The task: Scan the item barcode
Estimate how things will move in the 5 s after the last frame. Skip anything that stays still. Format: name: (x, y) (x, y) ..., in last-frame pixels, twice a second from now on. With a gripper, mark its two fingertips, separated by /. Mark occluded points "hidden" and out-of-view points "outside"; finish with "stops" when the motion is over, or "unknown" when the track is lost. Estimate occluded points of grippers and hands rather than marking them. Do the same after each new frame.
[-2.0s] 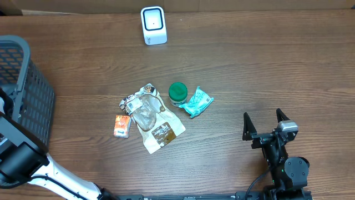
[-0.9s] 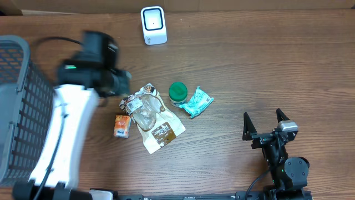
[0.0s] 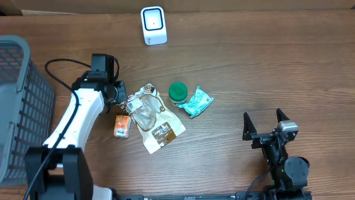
robot's left gripper: (114, 96)/(115, 96) (103, 84)/(125, 82) outside/(18, 61) stops
robot's right gripper: (246, 115)/(275, 110) (246, 115)/(275, 110) (246, 115)/(275, 110) (246, 115)/(275, 110) (246, 115)/(275, 110) (246, 115)/(276, 110) (242, 118)/(271, 110) (233, 109)/(258, 101) (219, 103)/(234, 101) (208, 99)/(210, 100) (196, 104)/(196, 104)

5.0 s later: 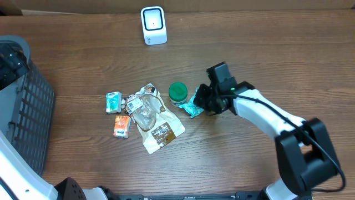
teal wipes packet: (196, 103) (200, 106) (204, 108) (209, 111) (216, 115) (225, 114) stops
robot's right gripper: (196, 104)/(196, 104) (199, 110)/(200, 110) (206, 90)/(210, 90) (195, 107)/(198, 109) (202, 118)/(205, 118) (229, 107)/(234, 108) (238, 101)/(251, 107) (231, 109)/(243, 115) (229, 109)/(238, 113) stops

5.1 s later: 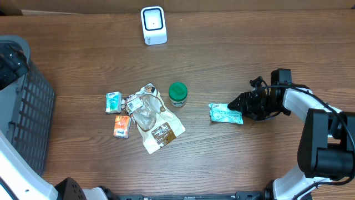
teal wipes packet: (226, 113) (225, 99) (224, 84) (213, 67) (196, 49) (179, 30) (172, 23) (168, 17) (164, 12) (188, 29) (219, 51)
robot's right gripper: (229, 108)/(238, 112) (232, 111)/(232, 111) (236, 88)/(236, 89) (197, 75)/(197, 75) (190, 75)/(190, 75) (190, 35)/(190, 35) (162, 3)/(162, 3) (160, 9)/(160, 9) (160, 9)/(160, 9) (160, 2)/(160, 2) (236, 21)/(236, 21)

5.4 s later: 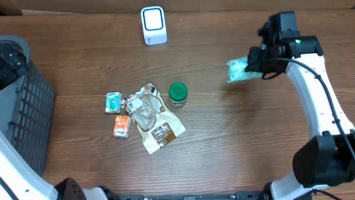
teal wipes packet: (244, 69) (253, 81) (262, 92) (266, 95) stops
jar with green lid: (178, 94) (178, 94) (178, 94) (178, 94) (178, 94) (178, 94) (178, 94) (179, 94) (179, 95) (180, 95) (179, 78)
robot's right gripper: (251, 67)/(252, 67) (266, 87)/(267, 88) (272, 92)/(274, 93) (263, 93)/(288, 106) (225, 63)/(245, 71) (175, 83)/(200, 79) (176, 76)/(199, 65) (168, 98)/(187, 82) (171, 99)/(187, 86) (175, 97)/(185, 88) (172, 78)/(183, 76)

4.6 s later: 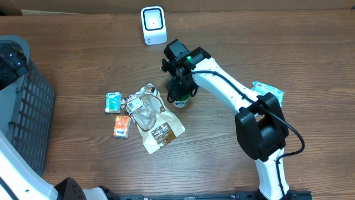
jar with green lid: (180, 95) (179, 73) (180, 66) (172, 43) (163, 23) (155, 6) (153, 15) (152, 25) (151, 34) (190, 65) (230, 96)
robot's right gripper: (175, 98)/(186, 89) (174, 72)/(183, 72) (182, 61)/(186, 61) (168, 55)/(179, 46) (158, 4)/outside (154, 15)/(154, 1) (152, 15)/(151, 1) (151, 17)/(151, 3) (151, 42)/(157, 26) (192, 92)/(201, 83) (229, 99)/(241, 96)

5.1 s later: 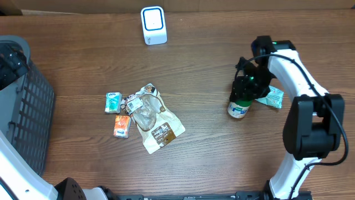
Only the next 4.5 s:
teal wipes packet: (267, 94) (275, 92) (284, 89) (287, 87) (288, 86) (288, 86) hidden (288, 86) stops
jar with green lid: (240, 104) (254, 99) (270, 93) (272, 88) stops
beige and brown snack pouch: (152, 118) (152, 118) (152, 118) (152, 118) (152, 118) (152, 118) (152, 118) (151, 118) (150, 117) (168, 108)
robot's right gripper: (234, 101)/(247, 99) (250, 92)/(264, 93) (268, 87)/(283, 88) (265, 82)/(280, 83) (257, 88)/(283, 91) (226, 60)/(247, 65) (172, 90)/(190, 86) (151, 115)/(166, 107) (157, 114)/(158, 114) (175, 103)/(175, 103)

